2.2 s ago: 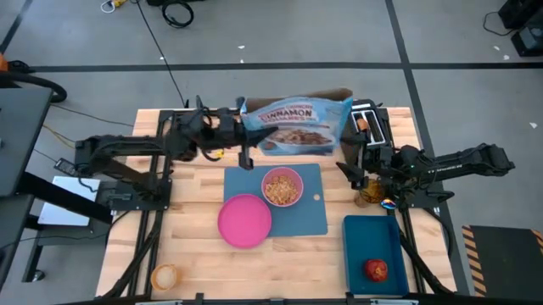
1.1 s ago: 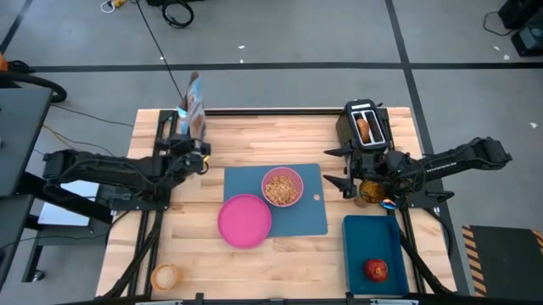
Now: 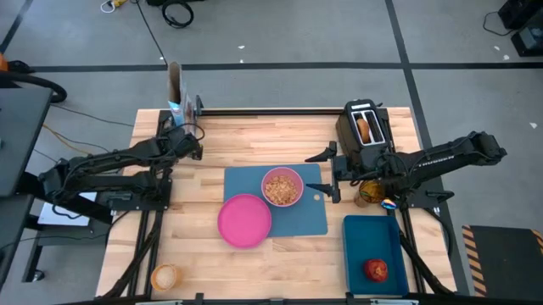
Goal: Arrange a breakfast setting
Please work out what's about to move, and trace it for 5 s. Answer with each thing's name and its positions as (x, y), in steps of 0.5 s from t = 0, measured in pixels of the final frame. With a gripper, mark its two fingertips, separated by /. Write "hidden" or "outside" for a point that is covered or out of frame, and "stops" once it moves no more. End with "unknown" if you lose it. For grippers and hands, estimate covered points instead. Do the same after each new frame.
blue cereal bag: (182, 102) (184, 107) (215, 115) (226, 125) stops
bagel half: (363, 130) (363, 130) (363, 130) (363, 130) (363, 130) hidden (363, 130) (363, 129) (361, 121) (343, 125) (303, 162)
robot's left gripper: (176, 141)/(191, 144) (180, 154)/(195, 157) (189, 154)/(203, 158) (220, 151)/(233, 159) (233, 146)/(245, 155) (236, 149)/(247, 159) (238, 154)/(248, 165) (238, 154)/(248, 165) (233, 149)/(243, 160) (226, 148)/(236, 160) (218, 154)/(226, 167)
robot's right gripper: (305, 185)/(304, 161) (305, 185)/(304, 161) (305, 185)/(304, 162) (306, 184)/(305, 161) (318, 155)/(327, 135) (352, 131)/(365, 123) (359, 131)/(368, 128) (358, 131)/(365, 128) (357, 120)/(362, 118) (337, 118)/(340, 114) (283, 156)/(285, 151)

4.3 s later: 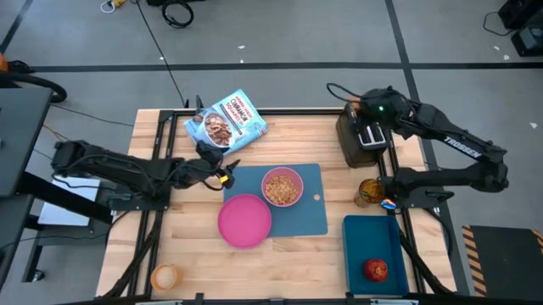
bagel half: (359, 110) (319, 147) (279, 185) (239, 222) stops
robot's left gripper: (230, 148)/(240, 160) (220, 150)/(229, 162) (219, 159)/(225, 174) (219, 162)/(225, 177) (223, 188)/(222, 206) (222, 192)/(220, 210) (222, 193)/(220, 211) (218, 228)/(214, 248) (190, 263)/(189, 284) (171, 282)/(170, 303) (170, 282)/(169, 303)
robot's right gripper: (353, 110)/(357, 107) (303, 142)/(305, 137) (264, 194)/(263, 189) (246, 232)/(244, 228) (249, 232)/(247, 229) (251, 230)/(248, 226) (251, 235)/(246, 225) (264, 234)/(262, 219) (265, 238)/(264, 220) (268, 257)/(268, 237) (268, 260)/(271, 239)

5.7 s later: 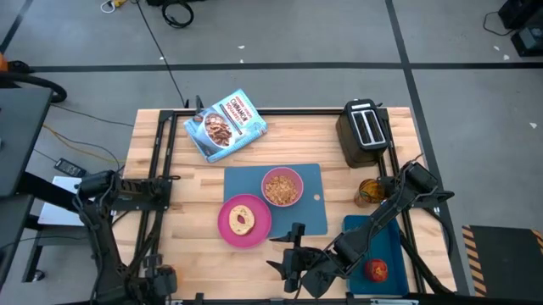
orange cup of milk: (166, 277) (167, 273) (171, 268) (188, 257) (209, 256) (222, 252) (222, 252) (227, 256) (251, 231) (293, 175) (306, 165)
robot's left gripper: (167, 282)/(168, 295) (170, 286)/(169, 288) (174, 281)/(174, 282) (191, 268)/(190, 269) (206, 270)/(205, 271) (219, 262)/(219, 263) (221, 261)/(220, 263) (219, 258)/(215, 271) (200, 258)/(195, 273) (208, 247)/(205, 261) (212, 246)/(211, 260)
robot's right gripper: (267, 261)/(270, 240) (268, 263)/(270, 242) (257, 266)/(258, 246) (230, 272)/(229, 247) (220, 267)/(217, 241) (222, 268)/(217, 244) (221, 265)/(219, 244) (222, 269)/(220, 248) (241, 246)/(242, 224) (283, 179)/(294, 165) (298, 169)/(308, 157)

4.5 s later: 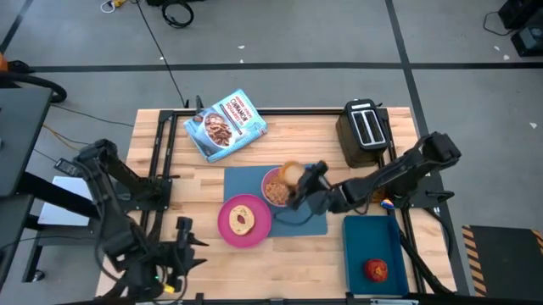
orange cup of milk: (293, 175) (306, 165) (308, 165) (306, 167) (309, 166) (308, 162) (304, 160) (300, 163) (302, 164) stops
robot's left gripper: (208, 247)/(205, 261) (212, 246)/(211, 260) (216, 245)/(215, 259) (217, 243)/(216, 258) (217, 241)/(217, 256) (220, 236)/(220, 250) (222, 232)/(223, 246) stops
robot's right gripper: (283, 179)/(294, 165) (298, 169)/(308, 157) (299, 176)/(308, 163) (296, 174)/(305, 161) (299, 173)/(308, 161) (294, 167)/(303, 155) (293, 167)/(302, 155) (290, 170)/(298, 157) (292, 173)/(297, 159) (291, 175)/(296, 162) (291, 178)/(297, 161)

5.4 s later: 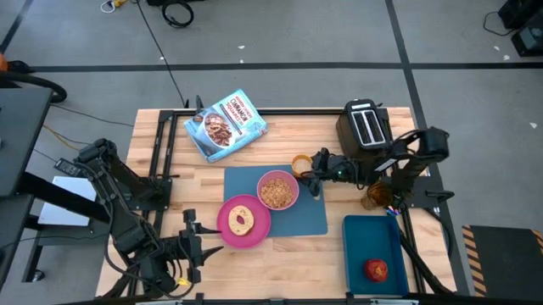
blue cereal bag: (226, 125) (226, 125) (226, 125) (226, 125) (226, 125) (224, 123) (221, 122) (216, 117) (209, 108) (195, 114) (188, 116)
robot's left gripper: (223, 232)/(224, 246) (222, 211)/(225, 223) (220, 179)/(226, 190) (228, 145)/(236, 157) (233, 141)/(239, 152) (224, 138)/(232, 148) (225, 139)/(228, 143) (227, 137)/(227, 137) (201, 131)/(202, 131) (188, 138)/(188, 138) (181, 143)/(186, 143)
robot's right gripper: (296, 178)/(302, 161) (306, 182)/(311, 165) (310, 178)/(314, 158) (314, 174)/(319, 154) (316, 177)/(320, 156) (317, 179)/(320, 158) (317, 179)/(320, 158) (317, 179)/(320, 158) (317, 179)/(320, 157) (317, 182)/(319, 160) (314, 183)/(316, 161)

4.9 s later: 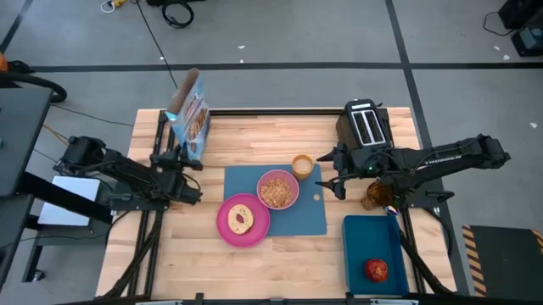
blue cereal bag: (188, 116) (188, 117) (199, 122) (208, 127) (217, 132) (227, 137) (215, 127) (203, 118) (195, 116) stops
robot's left gripper: (182, 141)/(186, 142) (173, 148)/(186, 149) (170, 151)/(186, 152) (183, 142)/(197, 149) (199, 149)/(211, 159) (216, 155)/(218, 158) (203, 142)/(203, 142) (188, 137)/(188, 137) (188, 142)/(188, 142) (188, 143)/(189, 143) (188, 143)/(195, 144)

